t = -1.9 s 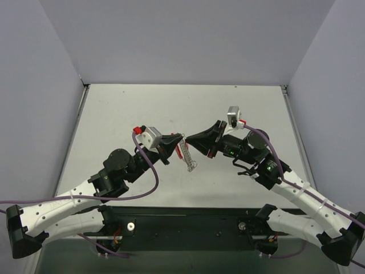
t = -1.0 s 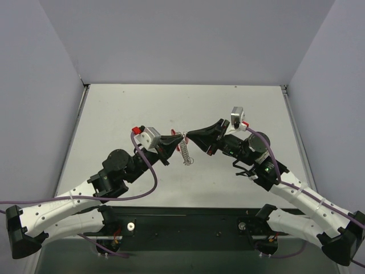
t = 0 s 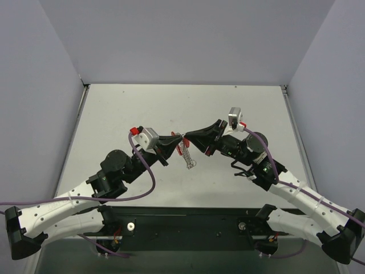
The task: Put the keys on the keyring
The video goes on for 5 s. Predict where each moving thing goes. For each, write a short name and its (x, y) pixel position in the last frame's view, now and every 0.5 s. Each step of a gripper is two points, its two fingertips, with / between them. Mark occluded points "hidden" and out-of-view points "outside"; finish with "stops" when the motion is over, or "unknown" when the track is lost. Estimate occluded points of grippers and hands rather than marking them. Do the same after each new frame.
metal keyring holder with red handle: (184, 150) (183, 150) (187, 155) (185, 157) (172, 154) (163, 156) (161, 156) (161, 157) (161, 158) (168, 163) (174, 168)
key with red tag: (186, 141) (186, 141) (195, 166) (191, 184) (184, 181) (184, 181) (185, 179) (185, 178) (186, 176) (188, 170) (188, 170)
robot's left gripper: (182, 137)/(182, 137) (182, 137)/(182, 137) (184, 140)/(184, 140) (184, 143)/(184, 143) (163, 141)/(163, 141) (155, 142)/(155, 142) (157, 144)/(157, 144) (157, 144)/(157, 144) (157, 145)/(157, 145) (163, 150)/(163, 150) (173, 159)/(173, 159)
robot's right gripper: (186, 134)/(186, 134) (186, 133)/(186, 133) (187, 131)/(187, 131) (189, 130)/(189, 130) (186, 161)/(196, 155) (187, 181)/(193, 177) (188, 183)/(192, 180) (190, 181)/(190, 181) (187, 171)/(187, 171) (188, 166)/(188, 166) (190, 168)/(190, 168)

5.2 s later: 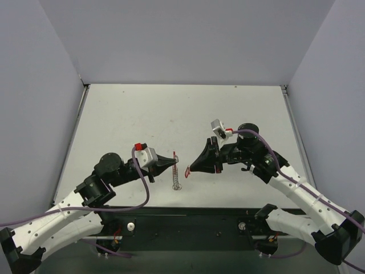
metal keyring holder with red handle: (176, 171) (181, 177) (185, 170) (181, 163) (181, 162) (181, 163) (181, 162) (183, 165) (184, 167) stops
key with red tag: (188, 171) (188, 168) (187, 160) (185, 159) (184, 158) (184, 157) (185, 157) (186, 161) (187, 164) stops
robot's left gripper: (176, 161)/(176, 161) (183, 166)/(183, 166) (181, 157)/(181, 157) (180, 152)/(180, 152) (181, 152)/(181, 152) (182, 152)/(182, 152) (182, 152)/(182, 152) (184, 156)/(184, 156) (184, 158)/(184, 158) stops
robot's right gripper: (190, 167)/(190, 167) (189, 165)/(189, 165) (189, 157)/(189, 157) (187, 156)/(187, 156) (185, 155)/(185, 155) (185, 154)/(185, 154) (185, 156)/(185, 156) (187, 160)/(187, 160) stops

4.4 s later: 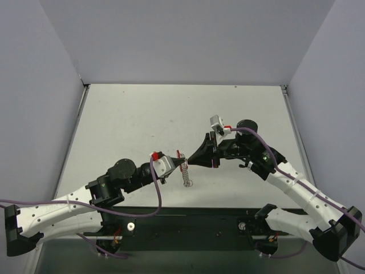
metal keyring holder with red handle: (184, 168) (184, 169) (184, 170) (183, 171) (183, 172) (182, 174) (181, 174) (181, 174) (181, 175) stops
robot's left gripper: (185, 159)/(185, 159) (184, 160)/(184, 160) (184, 160)/(184, 160) (183, 162)/(183, 162) (183, 165)/(183, 165) (183, 166)/(183, 166) (183, 164)/(183, 164) (183, 164)/(183, 164) (182, 165)/(182, 165) stops

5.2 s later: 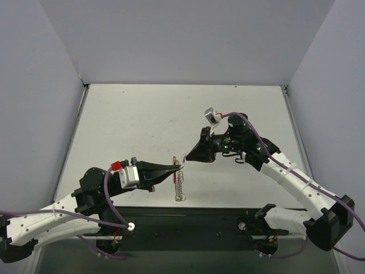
metal keyring holder with red handle: (179, 179) (179, 179) (180, 174) (182, 173) (184, 186) (185, 182) (184, 172) (188, 184) (187, 186) (190, 185) (194, 185)
key with red tag: (184, 160) (190, 163) (191, 164) (192, 164) (192, 166) (192, 169) (190, 170) stops
robot's left gripper: (180, 167)/(180, 167) (179, 164)/(179, 164) (184, 162)/(184, 162) (179, 164)/(179, 164) (182, 169)/(182, 169) (184, 166)/(184, 166) (184, 163)/(184, 163) (183, 163)/(183, 163) (183, 169)/(183, 169) (180, 173)/(180, 173) (179, 180)/(179, 180)
robot's right gripper: (186, 157)/(186, 157) (193, 157)/(193, 157) (193, 161)/(193, 161) (194, 161)/(194, 161) (194, 162)/(194, 162) (193, 166)/(193, 166) (192, 164)/(192, 164) (192, 166)/(192, 166) (191, 165)/(191, 165) (191, 166)/(191, 166) (190, 169)/(190, 169)

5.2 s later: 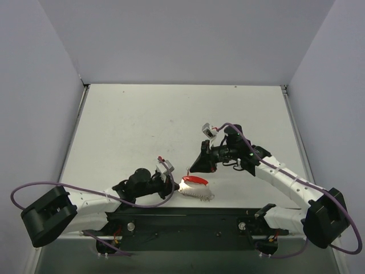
metal keyring holder with red handle: (196, 188) (199, 189) (189, 182) (178, 173) (174, 167) (177, 168) (182, 173) (181, 169) (185, 165) (186, 165) (185, 172)
key with red tag: (188, 172) (188, 172) (190, 167) (193, 154) (190, 159) (187, 165) stops
robot's left gripper: (179, 186)/(179, 186) (183, 190)/(183, 190) (179, 172)/(179, 172) (179, 163)/(179, 163) (178, 159)/(178, 159) (181, 160)/(181, 160) (181, 159)/(181, 159) (182, 159)/(182, 159) stops
robot's right gripper: (190, 169)/(190, 169) (190, 170)/(190, 170) (192, 163)/(192, 163) (193, 150)/(193, 150) (191, 155)/(191, 155) (187, 162)/(187, 162) (188, 161)/(188, 161) stops

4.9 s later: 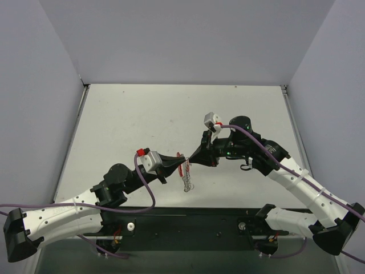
metal keyring holder with red handle: (185, 172) (184, 172) (184, 175) (183, 170) (183, 170) (184, 171) (188, 180) (186, 174) (184, 170) (176, 177) (174, 178)
key with red tag: (188, 166) (187, 165) (186, 167) (186, 169) (187, 170) (196, 172) (226, 202) (240, 212) stops
robot's left gripper: (185, 159)/(185, 159) (184, 160)/(184, 160) (183, 162)/(183, 162) (183, 164)/(183, 164) (184, 165)/(184, 165) (185, 164)/(185, 164) (186, 165)/(186, 165) (183, 160)/(183, 160) (182, 161)/(182, 161) (175, 161)/(175, 161) (173, 164)/(173, 164)
robot's right gripper: (189, 159)/(189, 159) (188, 158)/(188, 158) (188, 159)/(188, 159) (187, 160)/(187, 160) (187, 160)/(187, 160) (187, 158)/(187, 158) (189, 156)/(189, 156) (200, 150)/(202, 148) (219, 171)/(232, 171) (230, 203)/(241, 204) (233, 212)/(241, 212)

